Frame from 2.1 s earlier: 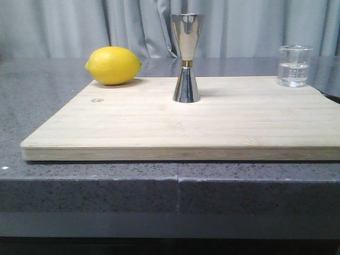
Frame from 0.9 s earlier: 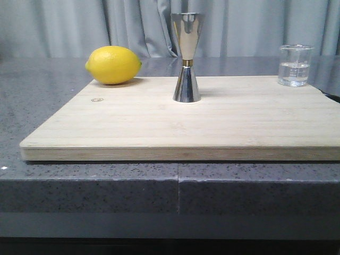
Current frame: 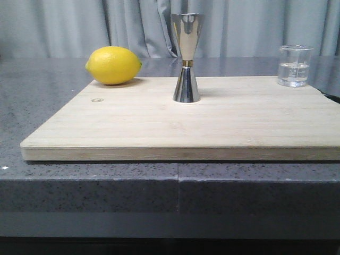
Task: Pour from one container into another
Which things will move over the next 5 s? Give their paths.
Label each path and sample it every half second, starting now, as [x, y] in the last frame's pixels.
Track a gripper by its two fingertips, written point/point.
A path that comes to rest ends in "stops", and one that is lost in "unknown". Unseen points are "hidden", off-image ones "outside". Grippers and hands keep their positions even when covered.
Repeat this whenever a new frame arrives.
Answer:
robot's left gripper: outside outside outside outside outside outside [105, 23]/[125, 22] [148, 50]/[160, 53] [171, 54]/[181, 56] [202, 55]/[213, 59] [200, 64]/[210, 68]

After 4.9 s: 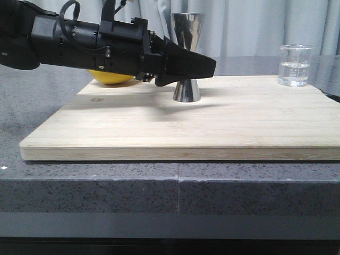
steel double-cone jigger: [187, 58] [188, 58] [190, 57] [193, 41] stops
small clear glass beaker: [294, 66] [294, 66] [294, 66] [294, 66] [294, 66] [294, 66] [294, 66] [294, 66] [294, 66] [294, 64] [287, 26]
robot's left gripper: [199, 63]/[211, 68] [202, 65]/[207, 67] [203, 64]/[206, 65] [206, 47]/[209, 48] [206, 46]/[209, 48] stops
robot's right gripper: outside outside outside outside [311, 27]/outside [277, 70]/[318, 71] [276, 75]/[315, 78] [269, 70]/[304, 72] [269, 72]/[293, 72] [270, 70]/[291, 71] [263, 37]/[283, 32]

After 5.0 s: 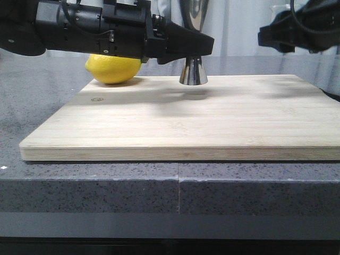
robot's right gripper: [263, 37]/[283, 32] [230, 9]/outside outside outside outside outside outside outside outside outside outside

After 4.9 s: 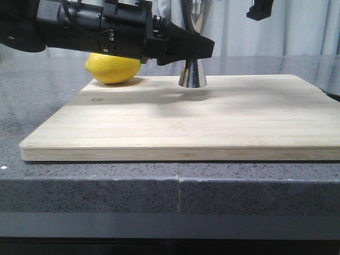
robot's right gripper: outside outside outside outside outside outside outside outside outside [273, 28]/[291, 25] [255, 70]/[270, 66]

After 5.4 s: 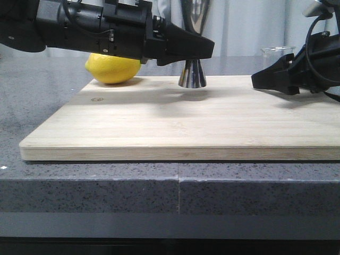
steel double-cone jigger: [194, 42] [194, 43] [194, 43] [191, 49] [190, 53] [190, 54] [190, 54] [190, 54] [190, 54] [188, 55] [186, 56]
robot's left gripper: [208, 48]/[211, 49] [208, 48]/[211, 49] [208, 48]/[211, 49] [203, 54]/[206, 56] [202, 60]/[205, 62] [202, 60]/[205, 62] [202, 60]/[205, 62] [202, 60]/[205, 62] [202, 60]/[205, 62] [201, 59]/[207, 63] [199, 59]/[209, 65]
robot's right gripper: [255, 81]/[269, 75] [255, 82]/[272, 76] [252, 68]/[274, 59] [258, 28]/[282, 18] [258, 28]/[282, 18] [258, 28]/[282, 18] [258, 28]/[282, 18] [258, 28]/[282, 18] [258, 28]/[282, 18] [258, 26]/[282, 16] [258, 25]/[282, 15]

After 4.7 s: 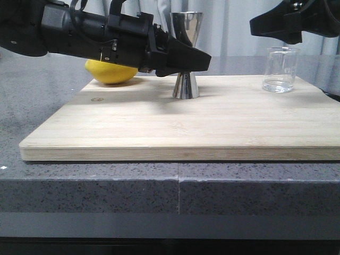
robot's left gripper: [201, 59]/[207, 63] [191, 59]/[203, 68] [161, 35]/[171, 44] outside outside stops
robot's right gripper: [258, 26]/[282, 16] [258, 25]/[282, 15] outside outside outside stops

